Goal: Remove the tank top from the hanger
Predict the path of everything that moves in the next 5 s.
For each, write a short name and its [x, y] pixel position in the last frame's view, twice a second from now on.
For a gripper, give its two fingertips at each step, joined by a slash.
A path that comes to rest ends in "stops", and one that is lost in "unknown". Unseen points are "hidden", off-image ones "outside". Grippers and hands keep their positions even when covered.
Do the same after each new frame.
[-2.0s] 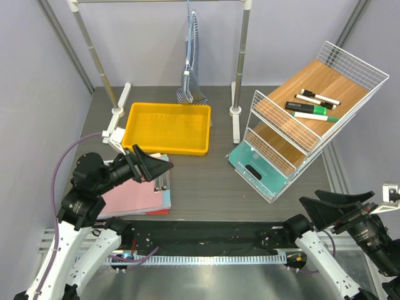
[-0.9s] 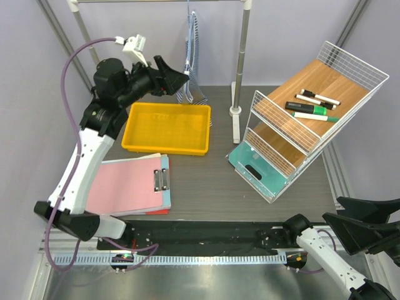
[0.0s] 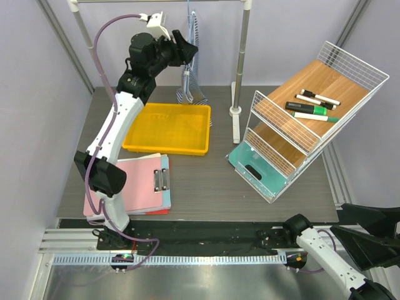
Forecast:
blue striped tank top: [193, 72] [193, 72] [193, 70] [196, 65] [194, 73] [178, 104] [176, 142] [180, 159] [182, 165] [184, 170] [184, 172]
light blue wire hanger: [190, 43] [190, 43] [191, 41] [190, 36] [179, 40] [165, 63] [165, 115] [173, 125] [179, 126] [184, 128] [183, 130]
robot's left gripper: [186, 47]/[196, 47] [190, 43]/[195, 42] [193, 41]/[193, 41] [192, 31]/[192, 31] [179, 39]/[179, 39] [159, 65]/[159, 65] [151, 126]/[151, 126] [163, 128]/[163, 128] [172, 128]/[172, 128] [176, 128]/[176, 128] [175, 133]/[175, 133]
robot's right gripper: [332, 220]/[342, 201] [332, 219]/[342, 200] [328, 214]/[338, 197] [331, 216]/[340, 198] [332, 219]/[343, 198] [312, 202]/[326, 180] [285, 148]/[300, 127] [276, 126]/[286, 106] [261, 100]/[260, 85] [214, 120]/[221, 106] [179, 130]/[192, 118]

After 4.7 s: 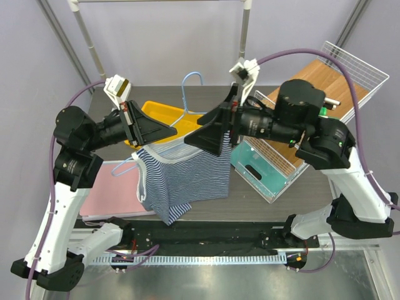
blue striped tank top: [184, 171] [184, 173] [185, 177] [188, 181] [193, 174] [193, 171] [193, 170] [193, 169] [194, 167] [199, 173] [209, 181]
light blue wire hanger: [184, 129] [182, 132] [183, 136] [188, 138] [197, 134] [197, 131] [199, 131] [209, 136] [220, 141] stops
robot's left gripper: [176, 129]/[176, 129] [173, 135]/[173, 135] [172, 137]/[172, 137] [148, 135]/[152, 141] [130, 143]/[136, 148] [139, 128]/[147, 128] [147, 125]/[151, 125] [145, 123]/[145, 123] [130, 122]/[130, 122] [132, 126]/[132, 126] [143, 137]/[146, 137]
robot's right gripper: [185, 137]/[197, 120] [178, 123]/[190, 113] [170, 117]/[176, 113] [177, 119]/[177, 118] [185, 108]/[186, 107] [186, 106]/[186, 105] [186, 106]/[186, 105] [189, 110]/[190, 109] [211, 117]/[212, 117] [212, 120]/[213, 119] [213, 116]/[213, 115]

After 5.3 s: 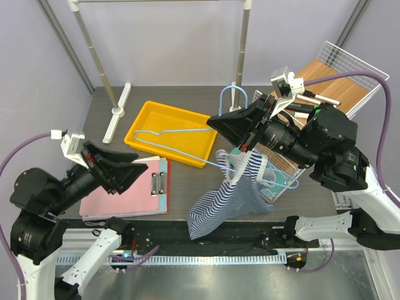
blue striped tank top: [233, 197] [240, 204] [238, 206] [237, 207] [236, 207] [234, 206] stops
light blue wire hanger: [219, 142] [217, 148] [210, 158] [207, 163] [204, 168] [197, 167] [192, 165] [189, 166] [186, 169] stops
robot's left gripper: [140, 153]/[147, 161] [143, 136]/[152, 146] [165, 135]/[171, 144] [184, 157]/[184, 168] [189, 168]/[189, 170] [188, 169]/[188, 169] [188, 167]/[188, 167] [185, 168]/[185, 168] [182, 171]/[182, 171] stops
robot's right gripper: [209, 119]/[209, 118] [199, 127]/[200, 126] [192, 145]/[193, 144] [186, 149]/[187, 148] [179, 153]/[179, 153] [180, 156]/[184, 149] [206, 150]/[220, 131] [245, 162]/[259, 143] [245, 178]/[256, 166] [242, 180]/[253, 169] [246, 173]/[249, 170]

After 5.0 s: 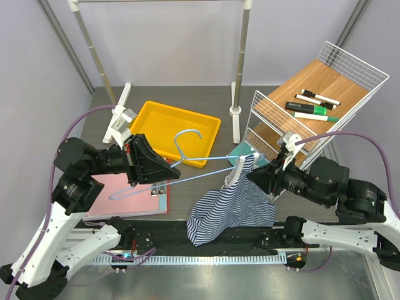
blue striped tank top: [232, 206] [233, 199] [235, 194] [233, 197] [228, 204] [229, 204] [228, 204] [227, 205] [227, 205] [225, 201] [224, 193]
light blue wire hanger: [184, 168] [174, 167] [163, 169] [165, 138] [178, 80] [184, 43] [186, 35] [188, 38] [186, 42] [188, 39] [183, 43]
robot's left gripper: [180, 171]/[180, 171] [175, 174]/[175, 174] [167, 173]/[167, 173] [152, 151]/[152, 151] [184, 73]/[184, 73] [189, 39]/[189, 39] [187, 27]/[187, 27] [190, 31]/[190, 31] [185, 50]/[189, 40] [163, 107]/[170, 101] [179, 169]/[186, 176]
robot's right gripper: [246, 174]/[249, 171] [245, 166]/[245, 166] [255, 153]/[255, 153] [243, 164]/[243, 164] [240, 174]/[240, 174] [245, 176]/[245, 176] [241, 176]/[241, 176] [237, 177]/[237, 177] [232, 176]/[232, 176] [225, 171]/[225, 171] [225, 153]/[225, 153]

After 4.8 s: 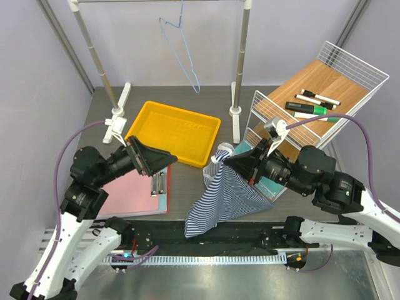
blue striped tank top: [224, 195] [224, 191] [223, 190] [222, 190] [208, 190] [181, 190] [164, 179] [167, 140] [162, 110] [170, 127] [177, 112]
light blue wire hanger: [181, 43] [187, 44] [187, 43] [187, 41] [188, 41] [190, 40] [189, 40] [189, 40] [185, 42] [191, 40] [191, 42]
robot's left gripper: [171, 152]/[177, 155] [198, 185]/[208, 202] [211, 179]/[228, 197] [233, 185]/[236, 189] [224, 186]/[224, 186] [192, 181]/[192, 181] [176, 168]/[176, 168] [180, 110]/[180, 110] [171, 81]/[171, 81] [183, 107]/[183, 107] [188, 86]/[188, 86]
robot's right gripper: [225, 159]/[225, 159] [222, 151]/[222, 151] [222, 151]/[222, 151] [223, 152]/[223, 152] [233, 157]/[234, 155] [227, 177]/[231, 167] [242, 187]/[244, 171] [271, 195]/[267, 175] [284, 198]/[279, 177] [291, 198]/[286, 178] [290, 197]/[285, 177]

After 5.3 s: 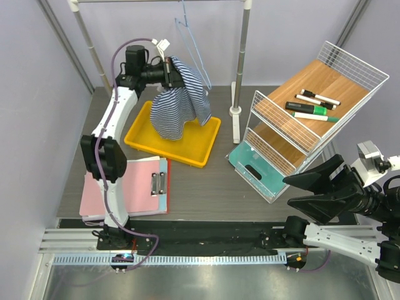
blue striped tank top: [180, 103] [175, 129] [172, 136] [171, 136] [170, 137] [171, 136] [174, 130] [178, 122] stops
yellow plastic tray: [173, 134] [173, 134] [173, 134] [173, 134] [173, 134] [173, 133] [176, 129] [179, 125] stops
robot's left gripper: [191, 84]/[191, 84] [185, 126]/[186, 126] [175, 135]/[176, 134] [163, 145]/[173, 141] [152, 133]/[168, 127] [152, 149]/[158, 146] [165, 140]/[171, 138] [170, 131]/[176, 128] [164, 130]/[179, 125] [172, 152]/[188, 152] [173, 180]/[176, 190]
robot's right gripper: [285, 197]/[281, 177] [279, 197]/[276, 178] [281, 198]/[277, 179] [284, 198]/[281, 178] [279, 197]/[276, 178] [267, 195]/[266, 177] [272, 195]/[270, 177] [278, 195]/[276, 177] [283, 195]/[281, 178] [284, 206]/[282, 185] [268, 208]/[268, 190]

